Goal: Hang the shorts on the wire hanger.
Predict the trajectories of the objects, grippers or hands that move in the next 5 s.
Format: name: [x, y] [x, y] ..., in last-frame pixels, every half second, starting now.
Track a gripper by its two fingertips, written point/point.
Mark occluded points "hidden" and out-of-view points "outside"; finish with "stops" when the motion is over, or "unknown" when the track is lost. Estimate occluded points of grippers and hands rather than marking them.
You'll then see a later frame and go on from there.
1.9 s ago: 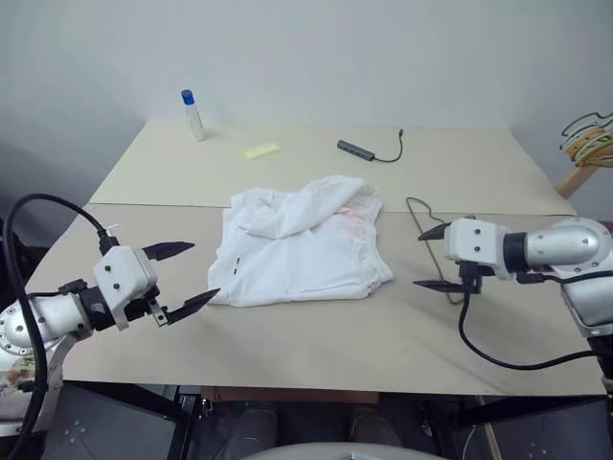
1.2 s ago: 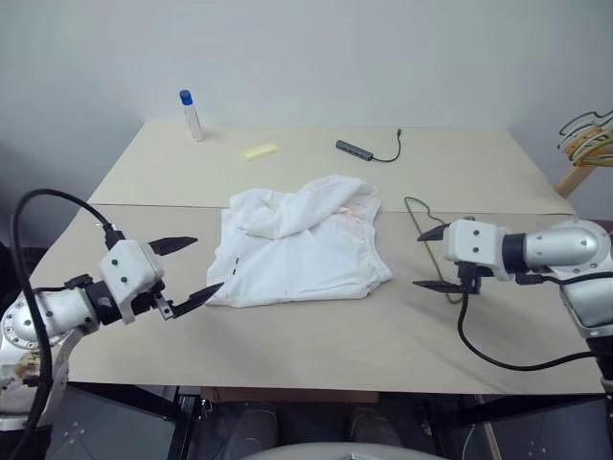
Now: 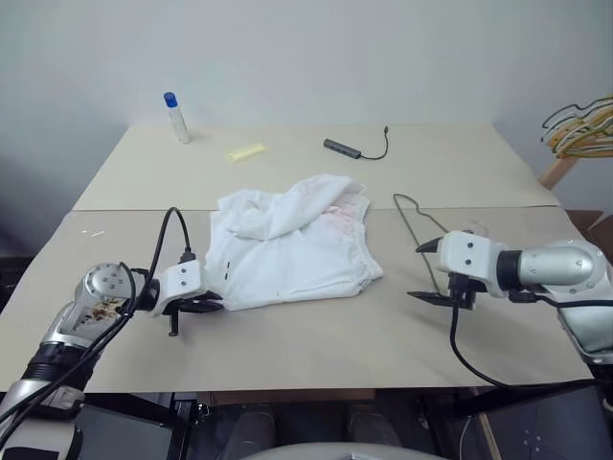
white shorts: [291, 245] [289, 243] [287, 224] [282, 182] [278, 139] [277, 173] [280, 267] [277, 289] [270, 298] [265, 301] [264, 301]
green wire hanger: [435, 243] [431, 241] [430, 240] [429, 239] [428, 238] [413, 235] [416, 240] [422, 241] [419, 238] [414, 236] [412, 236]
left gripper: [222, 298]/[224, 307] [224, 286]/[226, 292] [220, 245]/[221, 249] [209, 154]/[211, 159] [198, 63]/[200, 69] outside [181, 331]/[181, 337] [182, 348]/[182, 373] [216, 272]/[223, 326] [251, 254]/[256, 315] [258, 253]/[263, 314]
right gripper: [416, 251]/[407, 293] [378, 252]/[380, 290] [359, 224]/[364, 249] [359, 143]/[363, 159] [360, 62]/[362, 68] [373, 153]/[376, 158] [368, 299]/[372, 306] [373, 317]/[384, 338] [396, 239]/[380, 265] [401, 231]/[381, 257] [403, 248]/[393, 258]

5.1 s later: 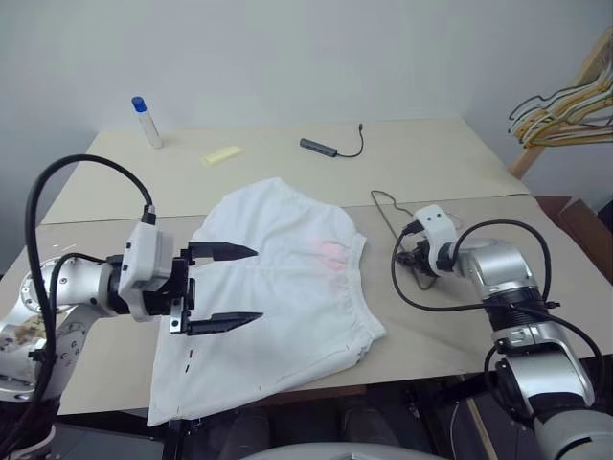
green wire hanger: [412, 236] [406, 223] [340, 157] [313, 163] [314, 164] [276, 142] [232, 116] [230, 114] [237, 120] [245, 126] [354, 174]
left gripper: [259, 253]/[263, 313] [250, 196]/[279, 235] [294, 174]/[299, 174] [303, 165]/[306, 165] [299, 165]/[302, 165] [262, 144]/[266, 145] [199, 117]/[202, 120] [195, 116]/[199, 119] [202, 123]/[206, 126] [245, 157]/[244, 172] [238, 236]/[251, 275]
right gripper: [403, 252]/[397, 258] [402, 247]/[397, 254] [354, 210]/[353, 213] [337, 218]/[335, 221] [338, 217]/[336, 220] [364, 201]/[340, 239] [333, 233]/[334, 255] [314, 240]/[319, 260] [313, 247]/[312, 251] [307, 245]/[306, 249] [378, 253]/[377, 257]

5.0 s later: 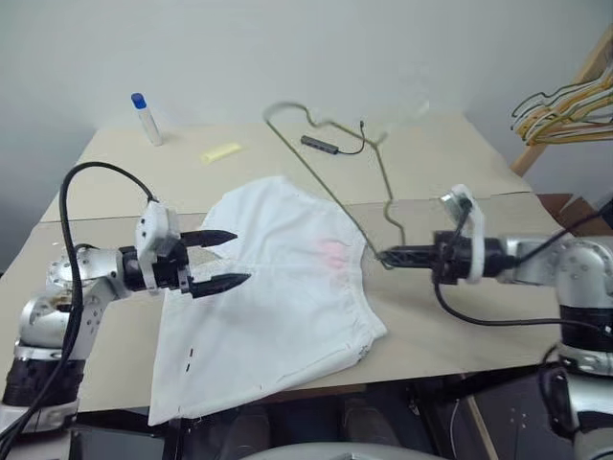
white shorts: [264, 301] [262, 301] [262, 301] [261, 301] [261, 300] [262, 300] [263, 297] [275, 284] [273, 283] [286, 275] [279, 273]
green wire hanger: [354, 174] [416, 271] [428, 281] [421, 286] [408, 282] [399, 277] [387, 266] [384, 258] [378, 244] [371, 219] [339, 197]
left gripper: [238, 236]/[251, 275] [252, 244]/[257, 290] [251, 245]/[256, 293] [256, 248]/[260, 296] [258, 253]/[263, 301] [261, 258]/[268, 306] [266, 263]/[274, 309] [269, 265]/[278, 311] [273, 265]/[280, 311] [271, 262]/[280, 307] [230, 125]/[253, 180]
right gripper: [378, 253]/[377, 257] [443, 327]/[442, 331] [454, 339]/[453, 344] [450, 348]/[449, 352] [442, 344]/[441, 348] [435, 332]/[434, 336] [421, 316]/[421, 320] [417, 311]/[417, 315] [402, 292]/[402, 296] [400, 275]/[400, 279] [390, 251]/[390, 255]

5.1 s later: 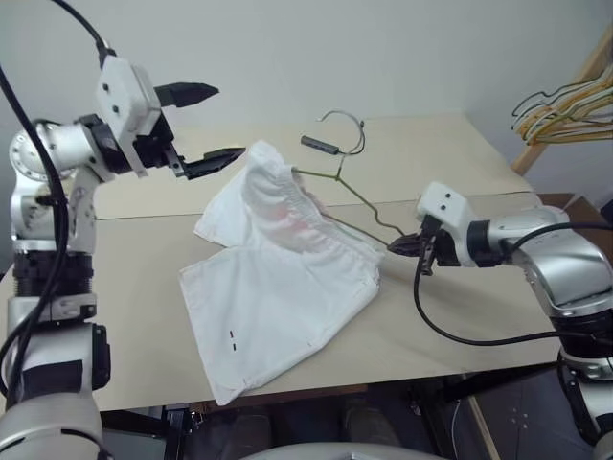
white shorts: [277, 273] [269, 279] [263, 283] [262, 284] [256, 287] [243, 290] [239, 292] [251, 292] [269, 293] [280, 287] [287, 278]
green wire hanger: [331, 193] [302, 209] [288, 221] [281, 224] [269, 233] [261, 223] [257, 223] [255, 222] [251, 225] [258, 222] [270, 212]
left gripper: [219, 91]/[246, 149] [238, 172]/[233, 218] [251, 204]/[247, 229] [236, 208]/[245, 224] [226, 220]/[233, 234] [216, 213]/[224, 227] [210, 215]/[219, 230] [210, 215]/[218, 229] [204, 216]/[213, 230] [210, 212]/[219, 226] [223, 202]/[232, 216]
right gripper: [388, 245]/[388, 249] [372, 252]/[371, 256] [364, 256]/[363, 260] [375, 246]/[369, 255] [420, 223]/[393, 249] [358, 269]/[339, 284] [336, 269]/[331, 274] [349, 268]/[347, 271] [367, 257]/[365, 260] [362, 237]/[360, 241] [345, 215]/[342, 219]

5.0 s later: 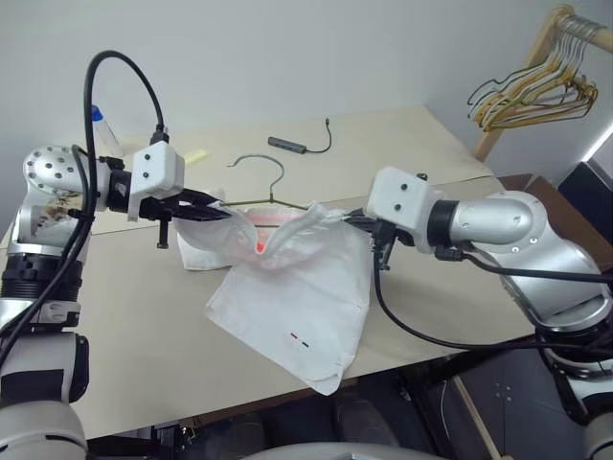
white shorts: [287, 278] [289, 279] [291, 281] [292, 281] [308, 274] [404, 255] [507, 255] [561, 255] stops
green wire hanger: [270, 212] [272, 213] [275, 215] [278, 215] [307, 201] [460, 175] [574, 183] hidden hidden hidden hidden
left gripper: [223, 202]/[232, 216] [225, 204]/[234, 218] [226, 206]/[236, 221] [230, 202]/[238, 220] [225, 154]/[235, 197] [194, 83]/[220, 145] [202, 76]/[229, 140] [205, 80]/[233, 144] [209, 89]/[237, 154] [212, 91]/[239, 156] [212, 99]/[238, 163]
right gripper: [345, 215]/[342, 219] [340, 211]/[334, 228] [335, 209]/[326, 235] [333, 210]/[321, 226] [357, 207]/[346, 219] [478, 197]/[472, 203] [563, 203]/[557, 209] outside outside outside outside

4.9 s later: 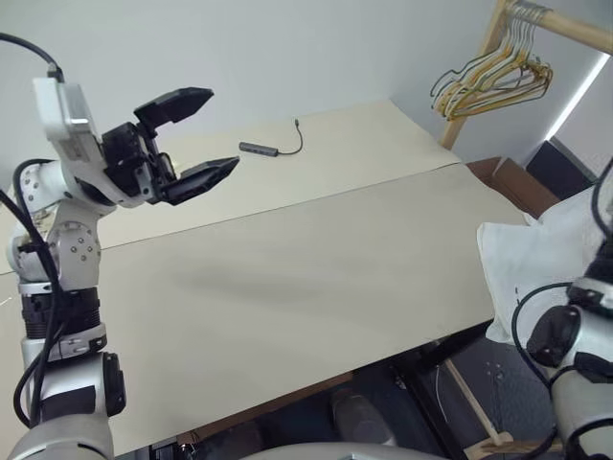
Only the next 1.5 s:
white shorts: [562, 260] [562, 260] [588, 288] [603, 323]
left gripper: [214, 93]/[239, 158] [207, 124]/[232, 181] [190, 210]/[217, 250] [192, 248]/[220, 284]
right gripper: outside [609, 100]/[560, 91] [432, 179]/[394, 208] [378, 224]/[364, 262]

